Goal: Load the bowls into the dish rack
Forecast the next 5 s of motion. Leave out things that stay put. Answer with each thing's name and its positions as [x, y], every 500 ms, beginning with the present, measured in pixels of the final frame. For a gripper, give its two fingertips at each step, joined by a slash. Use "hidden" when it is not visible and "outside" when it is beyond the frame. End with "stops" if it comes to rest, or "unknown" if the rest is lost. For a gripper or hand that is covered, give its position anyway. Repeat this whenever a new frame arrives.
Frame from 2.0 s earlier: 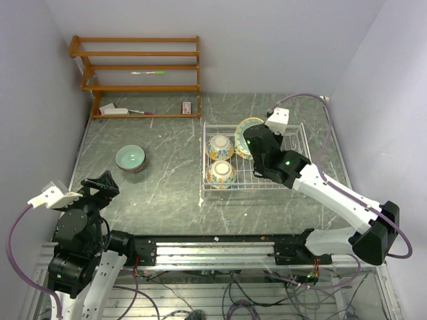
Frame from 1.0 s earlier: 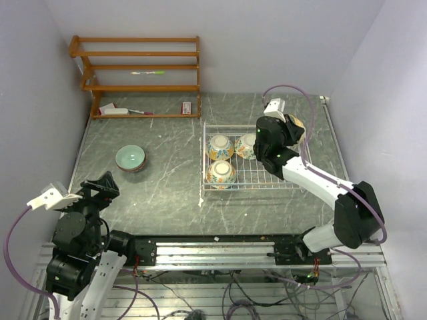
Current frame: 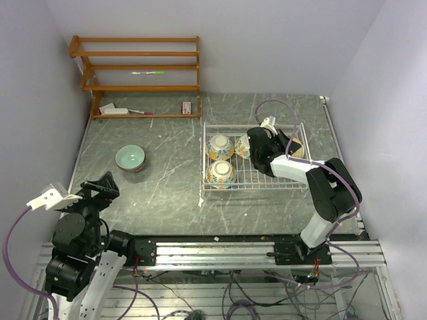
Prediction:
robot's right gripper: [299, 145]/[300, 144] [298, 136]/[299, 135] [298, 138]/[298, 137] [294, 138]/[295, 136] [291, 137]/[293, 134] [284, 134]/[287, 131] [279, 133]/[282, 130] [272, 131]/[275, 128] [267, 127]/[271, 124] [266, 117]/[269, 114] [256, 105]/[261, 102]

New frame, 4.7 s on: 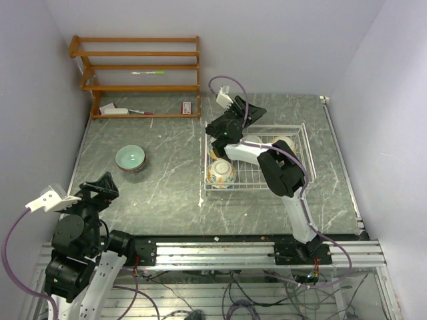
robot's left gripper: [88, 185]/[107, 172] [88, 186]/[107, 172] [87, 186]/[106, 173] [86, 186]/[105, 173] [87, 186]/[105, 172] [88, 186]/[107, 172] [89, 185]/[108, 171] [114, 169]/[136, 159] [132, 163]/[151, 155] [138, 159]/[155, 155] [144, 156]/[150, 155]
robot's right gripper: [261, 113]/[265, 110] [259, 100]/[264, 97] [245, 103]/[253, 101] [247, 116]/[260, 113] [257, 138]/[270, 135] [241, 141]/[255, 131] [176, 154]/[185, 146] [186, 135]/[195, 130] [208, 129]/[217, 124] [214, 133]/[222, 129] [216, 132]/[224, 129]

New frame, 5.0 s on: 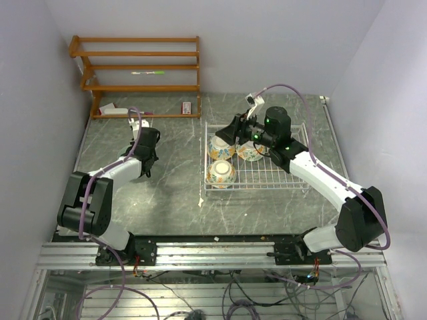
pale green bowl: [133, 157] hidden hidden hidden hidden hidden hidden hidden hidden [204, 129] [259, 152]
robot's left gripper: [144, 156]/[149, 155] [148, 151]/[149, 151] [156, 153]/[156, 153] [167, 157]/[167, 157] [171, 160]/[172, 160] [170, 160]/[174, 160] [173, 159]/[173, 159] [169, 156]/[169, 156] [166, 144]/[166, 144] [206, 128]/[206, 128] [264, 153]/[264, 153]
robot's right gripper: [216, 133]/[224, 129] [216, 133]/[224, 129] [219, 132]/[226, 128] [219, 134]/[226, 131] [219, 136]/[227, 133] [218, 137]/[226, 134] [218, 137]/[226, 134] [218, 137]/[226, 134] [231, 127]/[240, 124] [263, 122]/[275, 123] [284, 115]/[305, 118]

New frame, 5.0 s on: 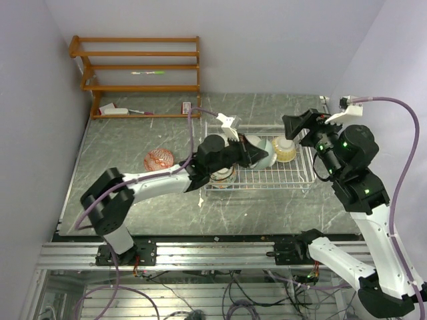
pale green bowl: [264, 154] [283, 159] [280, 164] [274, 168] [268, 168] [259, 174] stops
robot's left gripper: [267, 153]/[267, 153] [285, 157]/[285, 157] [281, 166]/[281, 166] [273, 166]/[273, 166] [259, 165]/[260, 165] [242, 169]/[245, 169] [227, 160]/[242, 161] [175, 157]/[191, 154] [138, 167]/[153, 159] [137, 173]/[149, 166] [144, 173]/[153, 168]
robot's right gripper: [285, 115]/[306, 118] [282, 120]/[308, 123] [277, 125]/[303, 128] [276, 127]/[301, 129] [272, 127]/[297, 128] [268, 129]/[292, 130] [265, 129]/[288, 130] [257, 132]/[279, 131] [252, 134]/[273, 132] [249, 137]/[270, 135] [248, 140]/[269, 138]

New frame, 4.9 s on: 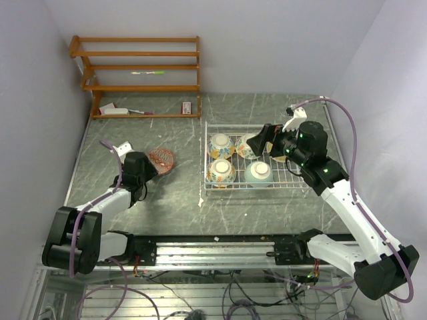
red and blue patterned bowl: [159, 161] [162, 164] [164, 161] [170, 156] [184, 158] [188, 160] [190, 160] [196, 158] [226, 149] hidden [292, 162]
robot's left gripper: [142, 172]/[153, 166] [150, 169]/[150, 169] [153, 165]/[153, 165] [159, 156]/[159, 156] [175, 159]/[175, 159] [176, 159]/[177, 159] [178, 161]/[178, 161] [176, 157]/[182, 157] [168, 144]/[186, 145] [162, 151]/[181, 154] [162, 159]/[180, 163]
robot's right gripper: [248, 140]/[269, 138] [247, 141]/[268, 138] [237, 149]/[254, 141] [206, 164]/[221, 151] [191, 161]/[203, 151] [201, 155]/[206, 152] [200, 157]/[206, 154] [207, 151]/[208, 151] [230, 141]/[232, 141] [299, 143]/[301, 143] [311, 155]/[312, 155]

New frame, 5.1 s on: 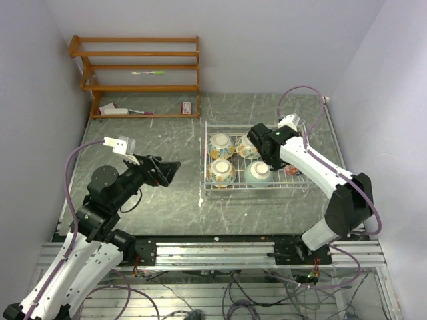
red and blue patterned bowl: [292, 162] [293, 165] [294, 168] [294, 166] hidden [288, 153] [293, 157] hidden [294, 166] [291, 166] [289, 166]
robot's right gripper: [310, 156]/[311, 156] [310, 157]/[311, 157] [308, 162]/[309, 162] [299, 154]/[300, 153] [285, 151]/[286, 151] [292, 147]/[293, 147] [299, 151]/[299, 151] [299, 154]/[300, 154] [295, 154]/[296, 153] [288, 155]/[291, 152] [277, 154]/[282, 151]

